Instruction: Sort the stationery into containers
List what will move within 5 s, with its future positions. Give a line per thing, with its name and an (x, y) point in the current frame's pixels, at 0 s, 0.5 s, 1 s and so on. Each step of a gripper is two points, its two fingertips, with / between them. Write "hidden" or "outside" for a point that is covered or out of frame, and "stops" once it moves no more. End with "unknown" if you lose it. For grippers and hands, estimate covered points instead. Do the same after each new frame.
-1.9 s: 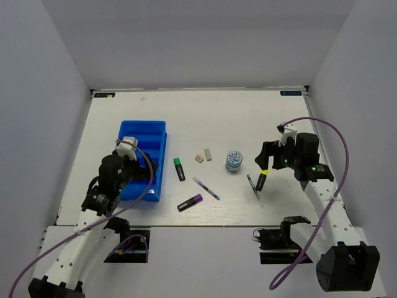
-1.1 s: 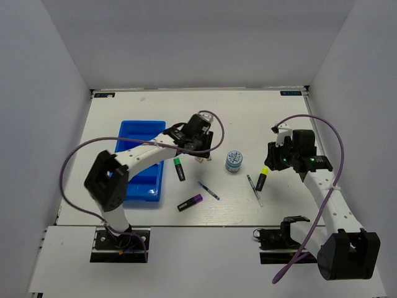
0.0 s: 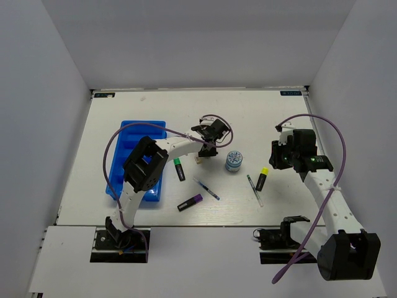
grey rectangular eraser: hidden (203, 143) (150, 124) (143, 130) (154, 135) hidden (155, 135) hidden hidden (155, 135) (155, 135)
small tan eraser: (198, 160) (198, 160) (198, 160) (198, 160) (198, 160) (198, 160) (198, 159) (199, 159) (198, 158) hidden (145, 129)
robot's left gripper: (205, 155)/(209, 155) (203, 145)/(206, 145) (146, 120)/(150, 119) (141, 130)/(144, 129) (141, 130)/(146, 129) (186, 154)/(195, 153) (194, 164)/(204, 162) (196, 160)/(206, 158) (195, 159)/(198, 159) (167, 121)/(171, 120) (144, 129)/(147, 128)
robot's right gripper: (270, 161)/(274, 160) (270, 161)/(275, 160) (269, 161)/(275, 160) (269, 161)/(275, 160) (269, 162)/(275, 160) (268, 162)/(275, 161) (268, 162)/(275, 161) (268, 163)/(275, 161) (269, 162)/(276, 161) (257, 170)/(262, 168) (250, 175)/(257, 170)

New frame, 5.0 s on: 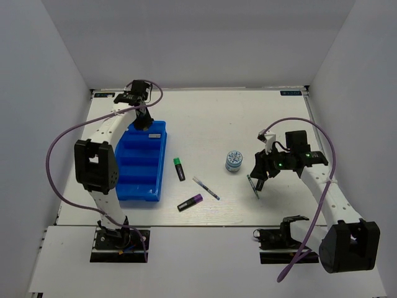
small tan eraser: (145, 129) (146, 132) hidden hidden (136, 132) stops
round blue and white jar: (234, 161) (234, 161) (234, 161) (234, 161) (233, 161) (215, 158) (178, 150) (155, 144) (143, 151) (145, 146) (140, 150)
robot's left gripper: (144, 129)/(147, 128) (141, 134)/(148, 131) (145, 131)/(145, 131) (135, 167)/(148, 162) (132, 177)/(145, 173) (131, 176)/(144, 172) (125, 166)/(138, 164) (124, 169)/(137, 168) stops
robot's right gripper: (250, 175)/(257, 170) (249, 177)/(261, 168) (244, 173)/(255, 163) (231, 170)/(241, 160) (226, 167)/(235, 157) (226, 164)/(233, 154) (181, 153)/(181, 140) (153, 143)/(154, 130) (143, 155)/(144, 142) (144, 149)/(146, 136) (144, 152)/(146, 135)

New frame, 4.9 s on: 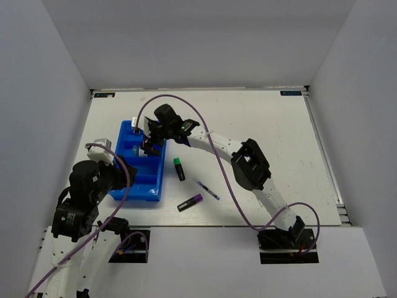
green-capped highlighter: (179, 169) (179, 169) (179, 169) (179, 169) (180, 168) (178, 161) (156, 154) (139, 161) (136, 162) (138, 171) (139, 173)
robot's left gripper: (122, 169)/(136, 168) (139, 166)/(139, 166) (169, 171)/(180, 170) (174, 170)/(185, 169) (178, 168)/(184, 168) (179, 160)/(184, 160) (148, 152)/(154, 150) (133, 161)/(137, 157) (131, 163)/(134, 158) (133, 158)/(134, 157) (174, 152)/(188, 154)
robot's right gripper: (144, 152)/(146, 135) (155, 121)/(155, 121) (227, 144)/(231, 141) (241, 155)/(243, 155) (243, 154)/(245, 154) (240, 155)/(252, 152) (241, 154)/(253, 151) (241, 155)/(253, 152) (243, 153)/(254, 151) (243, 154)/(253, 152) (251, 158)/(255, 156)

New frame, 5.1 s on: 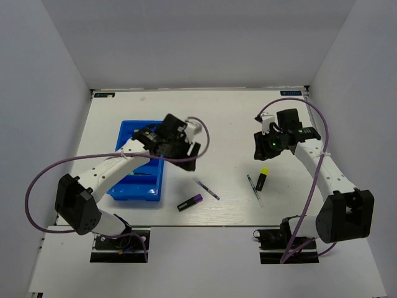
purple-capped highlighter: (190, 203) (190, 203) (190, 203) (184, 199) hidden hidden hidden hidden (145, 171) (145, 171) hidden
robot's left gripper: (182, 162)/(194, 169) (183, 191)/(189, 204) (190, 194)/(194, 205) (186, 194)/(188, 200) (163, 157)/(166, 163) (147, 158)/(149, 163) (149, 158)/(150, 163) (145, 156)/(146, 161) (143, 151)/(147, 161) (161, 143)/(164, 146) (157, 174)/(172, 186)
robot's right gripper: (255, 157)/(260, 155) (257, 165)/(269, 162) (258, 164)/(270, 163) (259, 164)/(271, 163) (259, 165)/(271, 163) (258, 165)/(271, 163) (259, 164)/(271, 163) (257, 165)/(273, 164) (256, 165)/(271, 164) (260, 172)/(270, 172) (257, 180)/(271, 182)

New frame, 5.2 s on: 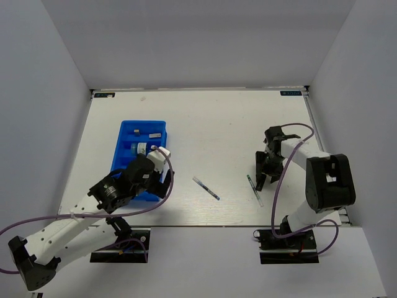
yellow-capped highlighter: (262, 179) (264, 179) (225, 137) (171, 132) hidden hidden hidden hidden hidden hidden hidden
robot's left gripper: (150, 173)/(168, 184) (141, 176)/(161, 183) (139, 165)/(160, 172) (141, 146)/(163, 154) (143, 145)/(164, 155) (141, 146)/(163, 157) (141, 150)/(162, 160) (156, 157)/(157, 157) (174, 163)/(188, 164) (195, 179)/(197, 177) (203, 180)/(207, 176)
robot's right gripper: (258, 180)/(271, 181) (261, 180)/(266, 180) (226, 136)/(229, 133) (163, 135)/(162, 132) (129, 151)/(129, 148) (136, 157)/(136, 153) (141, 169)/(141, 159) (146, 142)/(146, 142) (219, 149)/(225, 144) (253, 166)/(259, 164) (258, 164)/(265, 163)

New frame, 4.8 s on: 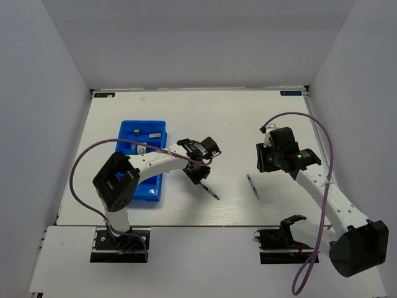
blue pen: (206, 188) (206, 188) (206, 188) (205, 189) (188, 175) (149, 170) (134, 176) hidden hidden hidden hidden
robot's left gripper: (200, 182)/(204, 178) (202, 186)/(207, 182) (200, 190)/(205, 186) (203, 188)/(203, 188) (190, 176)/(191, 176) (136, 169)/(136, 168) (127, 176)/(127, 175) (128, 183)/(130, 172) (150, 164)/(158, 156) (157, 167)/(177, 171) (156, 162)/(175, 168)
robot's right gripper: (258, 166)/(264, 165) (259, 163)/(266, 162) (260, 163)/(267, 161) (261, 163)/(269, 162) (262, 163)/(269, 162) (261, 164)/(269, 163) (260, 164)/(269, 163) (255, 168)/(267, 166) (250, 181)/(258, 179) (248, 188)/(255, 185) (254, 185)/(254, 185)

